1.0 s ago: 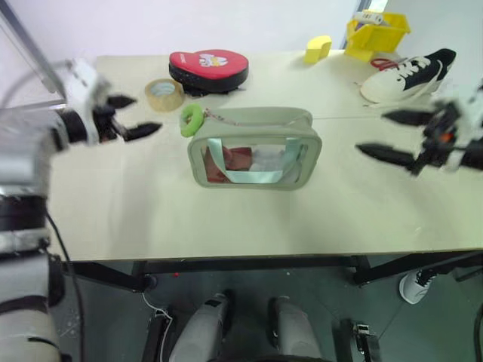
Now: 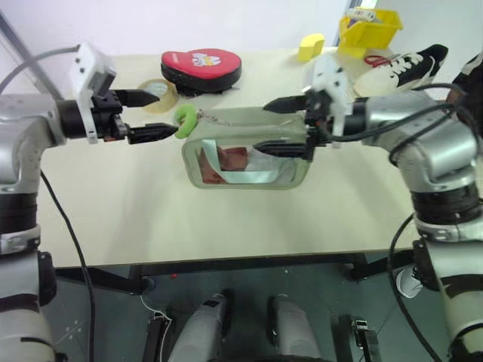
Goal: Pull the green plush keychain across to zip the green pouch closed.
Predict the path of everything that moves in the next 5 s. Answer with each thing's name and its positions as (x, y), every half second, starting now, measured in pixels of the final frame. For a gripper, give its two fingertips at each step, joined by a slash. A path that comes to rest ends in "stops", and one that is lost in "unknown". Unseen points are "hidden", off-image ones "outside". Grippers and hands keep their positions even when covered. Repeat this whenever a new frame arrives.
green plush keychain: (186, 121) (186, 121) (186, 122) (190, 122) (213, 120) (235, 118) (239, 118) (239, 116) (242, 115) stops
left gripper: (160, 99)/(179, 129) (159, 106)/(180, 130) (161, 111)/(184, 128) (172, 114)/(192, 128) (199, 110)/(214, 122) (226, 105)/(236, 116) (171, 84)/(186, 113) (189, 136)/(203, 162) (194, 142)/(203, 155) stops
right gripper: (263, 108)/(252, 146) (268, 119)/(260, 148) (285, 130)/(277, 147) (294, 136)/(288, 146) (294, 138)/(288, 147) (294, 140)/(288, 148) (294, 140)/(288, 149) (294, 139)/(288, 148) (299, 121)/(291, 143) (288, 92)/(278, 127) (247, 111)/(243, 125)

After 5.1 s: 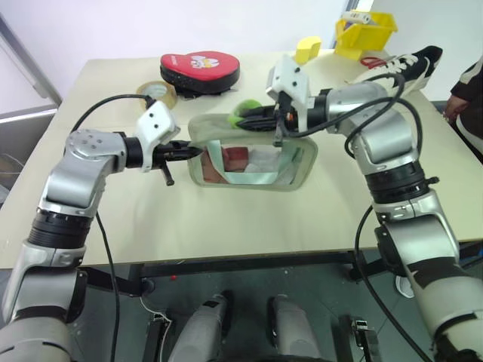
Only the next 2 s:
green plush keychain: (245, 115) (295, 90) (353, 142) (320, 173) (317, 177)
left gripper: (195, 143)/(203, 151) (195, 141)/(204, 149) (202, 142)/(210, 149) (200, 142)/(209, 153) (181, 124)/(200, 152)
right gripper: (239, 115)/(235, 124) (294, 81)/(291, 88) (352, 134)/(349, 140) (328, 154)/(321, 165) (361, 104)/(337, 139)

